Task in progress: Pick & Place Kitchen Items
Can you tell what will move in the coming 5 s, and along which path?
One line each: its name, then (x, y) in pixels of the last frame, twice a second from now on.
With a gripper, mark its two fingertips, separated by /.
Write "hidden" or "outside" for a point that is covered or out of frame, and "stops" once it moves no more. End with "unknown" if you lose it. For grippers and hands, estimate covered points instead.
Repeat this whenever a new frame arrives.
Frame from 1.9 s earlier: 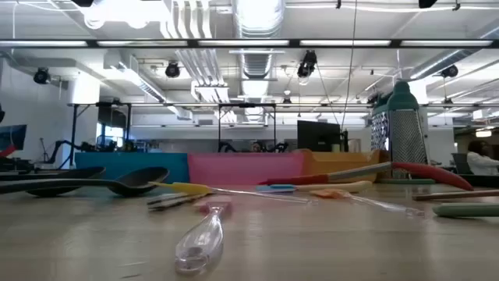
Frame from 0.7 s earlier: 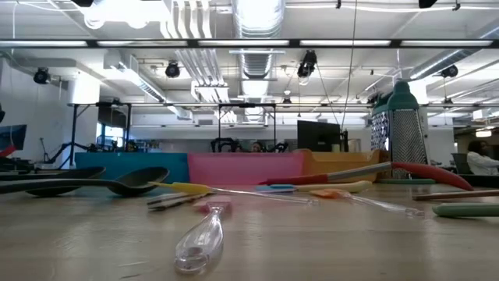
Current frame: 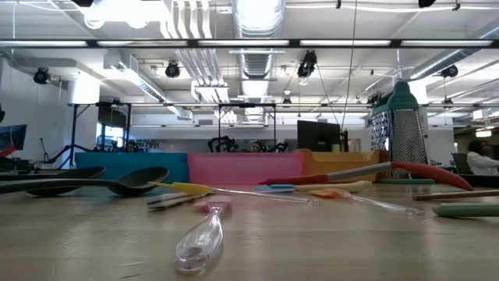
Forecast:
robot's right gripper: outside outside (339, 24)/(338, 25) (325, 70)/(324, 70) (311, 50)/(310, 50) (301, 18)/(301, 18) (380, 44)/(379, 46) (461, 51)/(458, 54) (485, 83)/(473, 92) outside/(494, 143) outside

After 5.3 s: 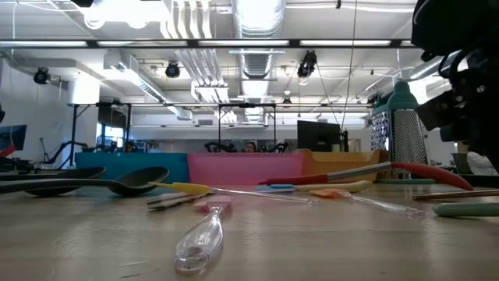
brown wooden chopstick: (473, 194) (468, 134) (398, 73) (341, 58) (293, 59) (262, 69) (238, 98) (235, 126) (237, 150) (235, 158) (238, 152)
robot's right gripper: outside outside (381, 63)/(380, 64) (337, 66)/(336, 65) (287, 65)/(287, 64) (260, 73)/(260, 73) (243, 105)/(242, 104) (240, 133)/(240, 133) (243, 158)/(242, 157) (240, 163)/(240, 163) (242, 156)/(241, 155)

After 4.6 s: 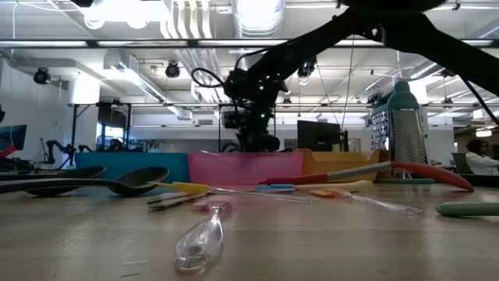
robot's right gripper: (242, 164)/(242, 164) (243, 153)/(243, 152) (246, 162)/(245, 162) (243, 163)/(243, 163) (239, 163)/(239, 163) (237, 163)/(236, 162) (248, 152)/(247, 152) (262, 124)/(261, 125) (271, 76)/(270, 77) (298, 22)/(298, 24) (339, 32)/(339, 33)

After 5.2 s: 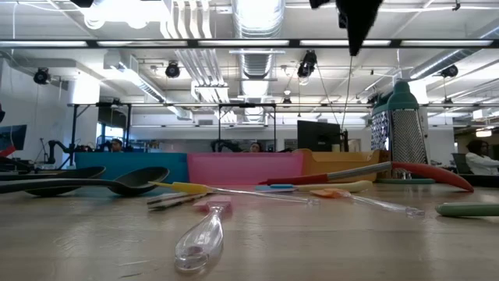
red spoon with metal shaft: (376, 173) (376, 173) (376, 173) (375, 174) (374, 173) (373, 173) (373, 173) (370, 159) (359, 120) (347, 90) (336, 75)
robot's right gripper: (357, 57)/(357, 58) (379, 98)/(377, 99) (380, 138)/(379, 135) (386, 170)/(385, 166) (363, 154)/(363, 152) (385, 166)/(383, 164) (388, 186)/(387, 185) (389, 176)/(388, 175) (368, 130)/(367, 131) (353, 103)/(352, 104) (345, 95)/(344, 96)

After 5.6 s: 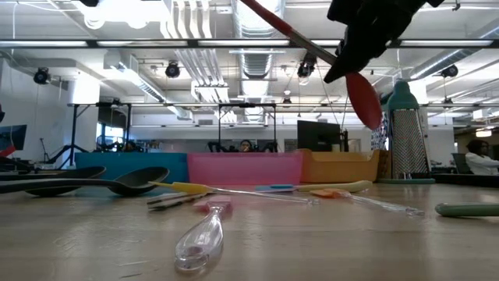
red spoon with metal shaft: (323, 57) (325, 69) (327, 80) (318, 85) (301, 84) (293, 84) (288, 83) (282, 82) (201, 90) (157, 103) (135, 119)
robot's left gripper: outside (185, 7)/outside (198, 4)/outside (233, 29)/(231, 24) (231, 69)/(227, 67) (226, 73)/(224, 73) (221, 76)/(219, 76) (204, 72)/(203, 73) (146, 79)/(146, 79) (109, 86)/(109, 86) (90, 93)/(90, 94)
robot's right gripper: (327, 78)/(326, 80) (317, 67)/(316, 69) (336, 88)/(335, 90) (336, 120)/(334, 120) (320, 109)/(319, 109) (320, 105)/(318, 105) (319, 106)/(318, 106) (327, 99)/(324, 100) (348, 93)/(346, 95) (344, 98)/(343, 99) (342, 96)/(341, 97)

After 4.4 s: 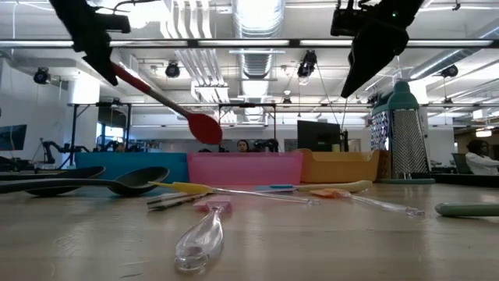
red spoon with metal shaft: (163, 100) (135, 116) (133, 132) (129, 139) (124, 150) (118, 156) stops
robot's left gripper: (114, 84)/(114, 84) (90, 93)/(89, 94) (90, 114)/(90, 115) (86, 133)/(86, 135) (75, 143)/(74, 146) (78, 141)/(76, 148) (94, 122)/(96, 126) (112, 117)/(117, 118) (169, 88)/(170, 82) (177, 81)/(181, 78) (176, 81)/(180, 80)
robot's right gripper: (345, 97)/(343, 98) (343, 97)/(342, 98) (338, 94)/(337, 95) (338, 94)/(337, 95) (338, 94)/(337, 95) (338, 94)/(337, 95) (338, 94)/(337, 95) (338, 94)/(337, 95) (321, 79)/(321, 84) (286, 86)/(283, 93) (242, 95)/(242, 101)

